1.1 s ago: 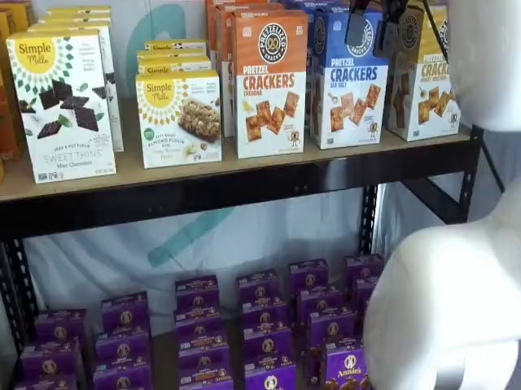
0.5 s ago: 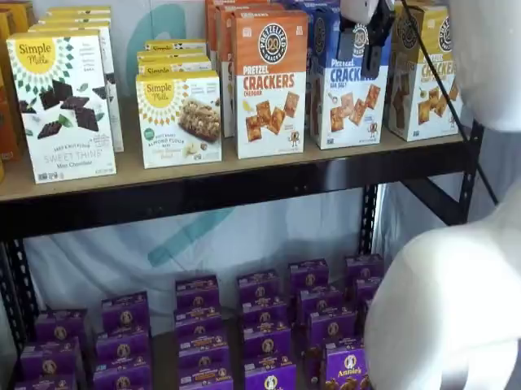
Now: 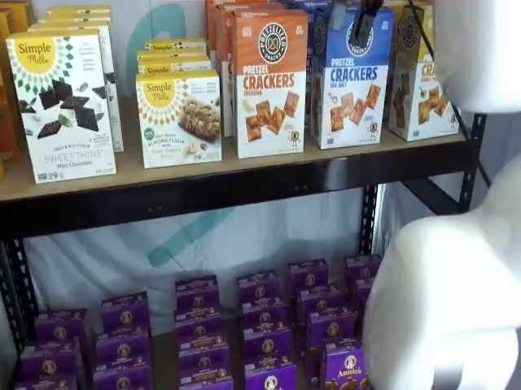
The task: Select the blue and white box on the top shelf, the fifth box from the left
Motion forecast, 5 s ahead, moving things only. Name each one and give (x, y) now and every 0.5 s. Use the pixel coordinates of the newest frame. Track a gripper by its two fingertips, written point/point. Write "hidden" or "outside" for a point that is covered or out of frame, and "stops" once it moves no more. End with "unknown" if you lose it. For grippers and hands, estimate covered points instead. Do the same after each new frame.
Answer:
black two-finger gripper: (336, 29)/(357, 46) (329, 7)/(347, 22) (329, 7)/(346, 23) (331, 14)/(347, 29) (333, 20)/(350, 36) (339, 28)/(356, 45) (343, 34)/(355, 49) (346, 36)/(356, 49) (347, 36)/(358, 48) (348, 36)/(359, 48) (351, 33)/(362, 45)

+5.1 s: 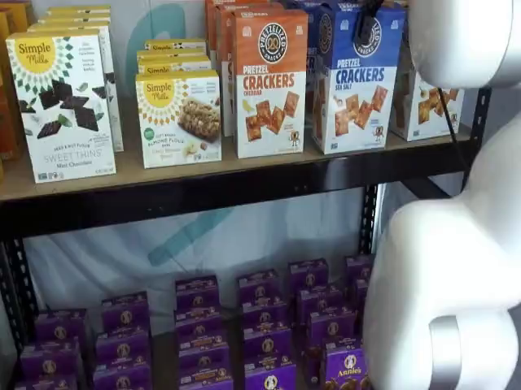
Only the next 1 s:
blue and white pretzel crackers box: (358, 78) (369, 93) (376, 115)
black two-finger gripper: (352, 32)/(362, 45) (362, 43)/(374, 55) (372, 65)/(383, 77)

